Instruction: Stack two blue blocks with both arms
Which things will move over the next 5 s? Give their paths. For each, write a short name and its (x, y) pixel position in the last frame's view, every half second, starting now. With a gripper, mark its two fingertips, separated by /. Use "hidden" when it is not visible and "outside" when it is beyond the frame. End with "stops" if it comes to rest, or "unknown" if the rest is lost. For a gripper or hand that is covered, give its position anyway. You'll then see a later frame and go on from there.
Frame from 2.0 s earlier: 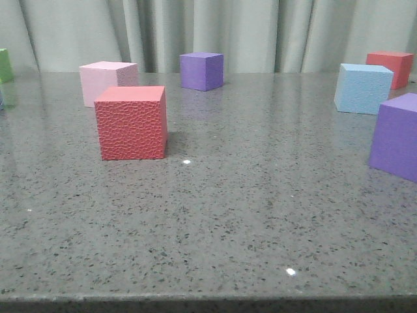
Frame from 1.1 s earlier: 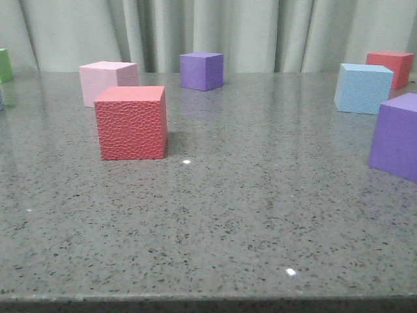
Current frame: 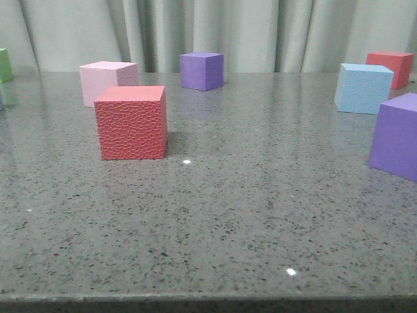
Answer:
textured light blue block: (363, 89) (363, 89) (363, 89) (363, 89) (363, 89) (364, 89) (365, 88) (367, 88) (339, 65) (222, 33) (193, 44)
robot's right gripper: outside outside outside outside outside (352, 26)/(398, 38) (340, 67)/(384, 78) (340, 75)/(375, 83) (310, 51)/(344, 59) (197, 14)/(233, 28) (174, 25)/(207, 42)

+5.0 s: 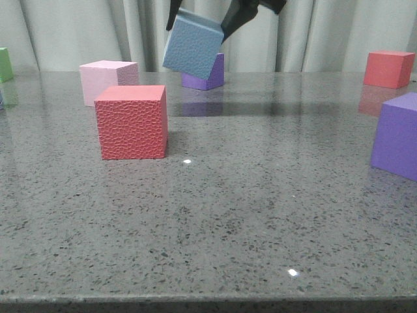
textured light blue block: (193, 44) (189, 67) (192, 76) (189, 87) (188, 91) stops
smooth light blue block: (0, 99) (0, 99) (0, 99) (0, 99) (0, 99) (0, 99) (0, 99) (0, 99) (0, 99) hidden (1, 49)
robot's right gripper: (174, 25)/(207, 42) (171, 48)/(203, 63) (173, 58)/(205, 72) (172, 58)/(209, 74) (188, 24)/(220, 36) outside outside outside outside outside outside

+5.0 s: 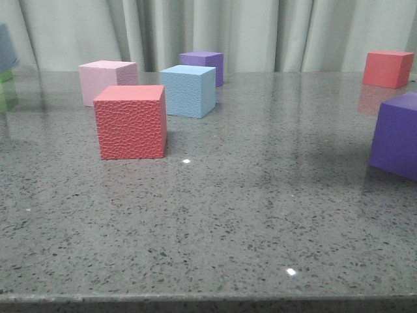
smooth light blue block: (1, 49) (79, 1) (133, 17) (177, 29) (182, 35) (185, 43) (188, 48) stops
robot's left gripper: outside outside outside outside (156, 5)/outside (151, 6)/outside outside outside outside outside outside

